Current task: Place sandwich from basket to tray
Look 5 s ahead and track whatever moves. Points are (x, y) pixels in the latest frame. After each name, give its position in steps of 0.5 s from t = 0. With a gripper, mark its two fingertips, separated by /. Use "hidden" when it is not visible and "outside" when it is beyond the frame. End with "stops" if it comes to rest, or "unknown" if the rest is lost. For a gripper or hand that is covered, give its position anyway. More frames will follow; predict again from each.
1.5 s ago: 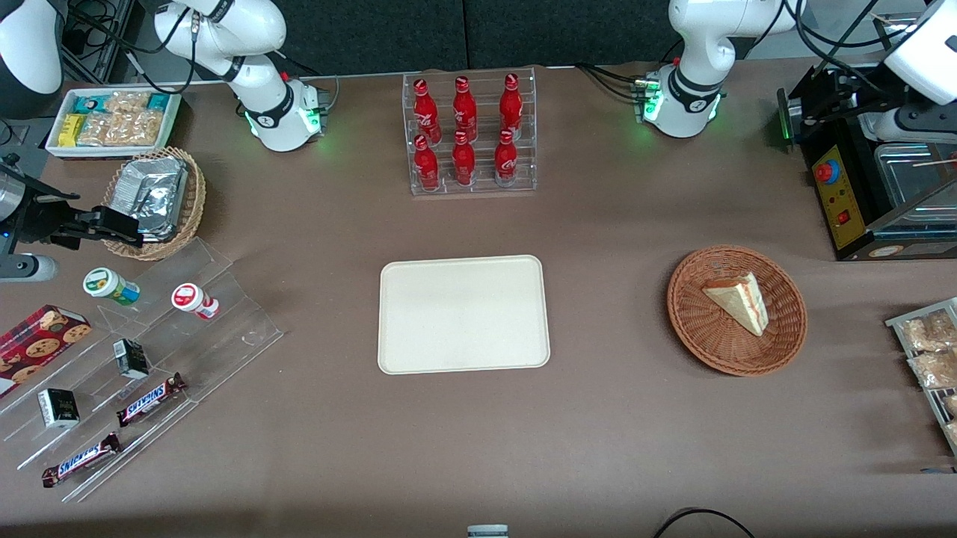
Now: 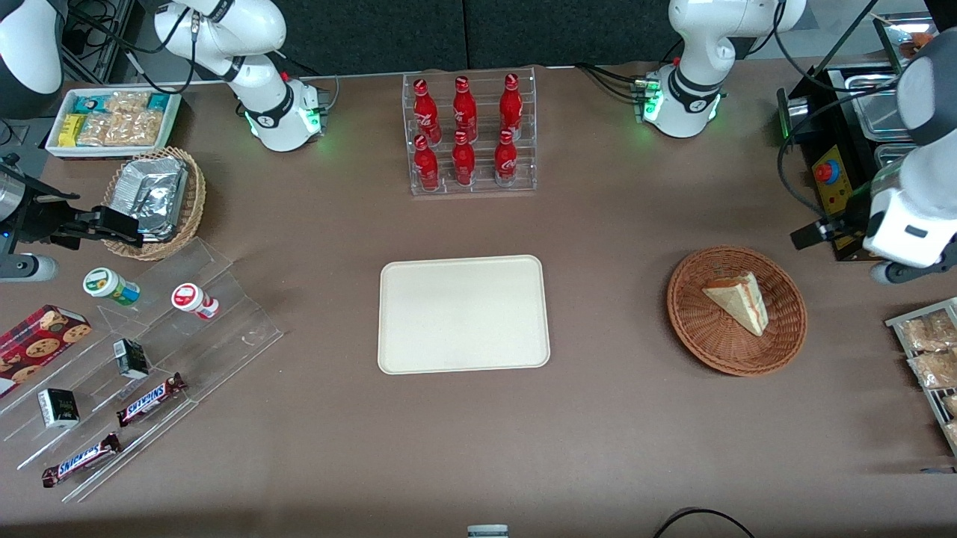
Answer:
triangular sandwich: (740, 302) (740, 302) (740, 302) (740, 302) (740, 302) (740, 302) (740, 302) (741, 299) (744, 279) (687, 288) (618, 301)
gripper: (797, 243)/(850, 223) (771, 270)/(811, 242) (750, 278)/(780, 248) (749, 286)/(774, 256) (746, 297)/(768, 268) (734, 306)/(755, 277) (724, 303)/(741, 281) (730, 293)/(735, 287) (737, 268)/(742, 262) (674, 251)/(681, 247) (590, 269)/(598, 266)

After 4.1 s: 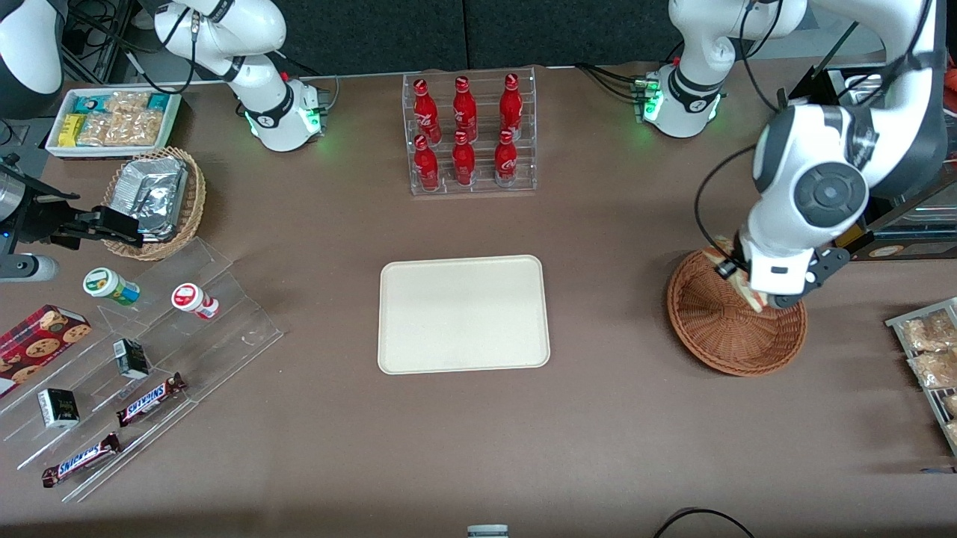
triangular sandwich: (745, 276) (676, 290) (607, 303) (544, 311) (502, 311) (489, 309) stops
gripper: (732, 263)/(738, 258) (661, 251)/(669, 246) (583, 274)/(591, 271) (531, 284)/(539, 282) (494, 291)/(501, 290) (486, 290)/(493, 289) (482, 289)/(493, 289) (468, 288)/(508, 286) (524, 277)/(572, 266) (625, 231)/(676, 209) (720, 179)/(776, 158)

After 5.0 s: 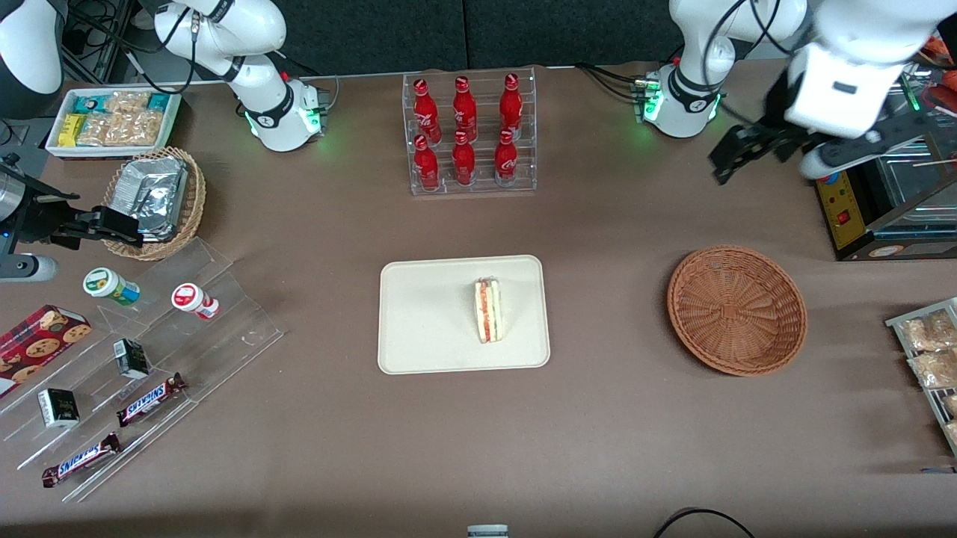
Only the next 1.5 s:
gripper: (720, 179)/(776, 158) (811, 161)/(875, 151) (822, 150)/(884, 150) (793, 153)/(852, 154)

